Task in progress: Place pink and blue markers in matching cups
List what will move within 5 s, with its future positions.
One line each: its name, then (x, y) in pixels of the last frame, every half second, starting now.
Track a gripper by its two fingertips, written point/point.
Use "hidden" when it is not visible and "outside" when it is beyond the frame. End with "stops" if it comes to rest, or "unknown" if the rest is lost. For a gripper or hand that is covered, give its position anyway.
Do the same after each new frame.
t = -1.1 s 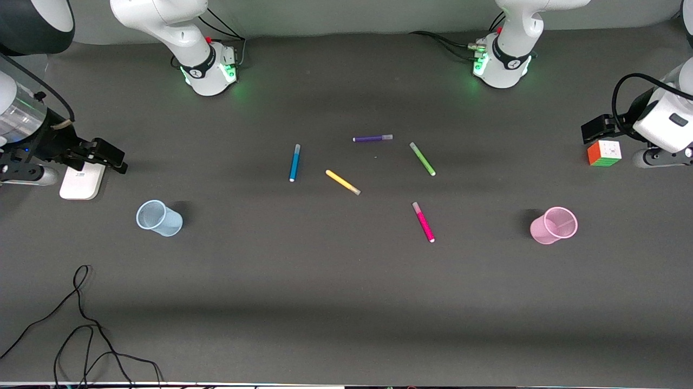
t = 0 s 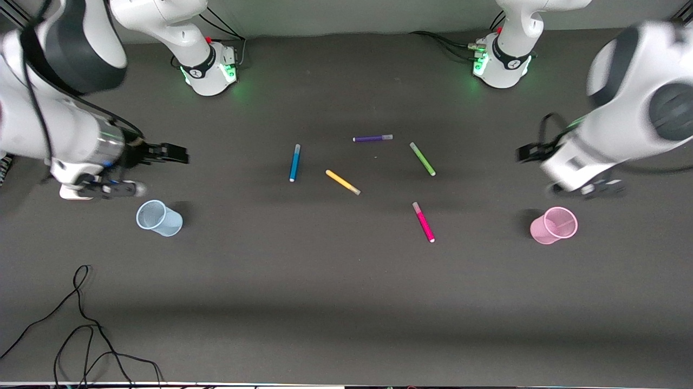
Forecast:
blue marker: (295, 162) (295, 162) (295, 162) (295, 162) (295, 162) (294, 163) (288, 172) (246, 195) (155, 222) (118, 229) (134, 224)
pink marker: (423, 221) (423, 221) (423, 221) hidden hidden hidden (544, 217) (577, 208) (564, 209) (557, 214) (553, 221)
robot's left gripper: (526, 158)/(568, 157) (444, 196)/(476, 192) (412, 213)/(439, 206) (409, 211)/(427, 204) (412, 206)/(417, 204) (446, 207)/(451, 205) (535, 184)/(541, 182) (567, 186)/(571, 183) (555, 191)/(558, 187) (551, 196)/(555, 192) (564, 204)/(585, 188)
robot's right gripper: (152, 161)/(187, 160) (232, 168)/(262, 166) (269, 172)/(296, 172) (274, 170)/(300, 170) (277, 172)/(300, 173) (286, 172)/(294, 173) (287, 177)/(292, 178) (248, 209)/(253, 211) (132, 227)/(138, 229) (101, 233)/(107, 235) (122, 222)/(127, 223)

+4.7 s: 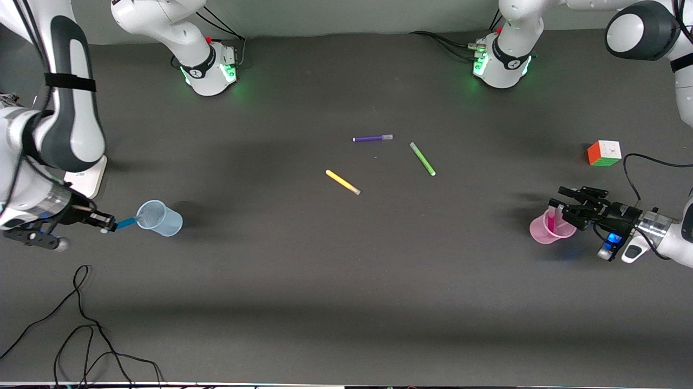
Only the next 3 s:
blue marker: (123, 224) (140, 224) (146, 222) (151, 221) stops
robot's left gripper: (550, 200)/(559, 190) (574, 199)/(604, 186) (592, 153)/(635, 143) (594, 154)/(639, 151) (597, 150)/(644, 148) (600, 140)/(647, 138) (598, 139)/(645, 137)
robot's right gripper: (108, 227)/(114, 228) (124, 221)/(132, 223) (104, 214)/(135, 217) (66, 191)/(99, 191) (68, 178)/(105, 175) (64, 170)/(103, 168) (75, 165)/(115, 163)

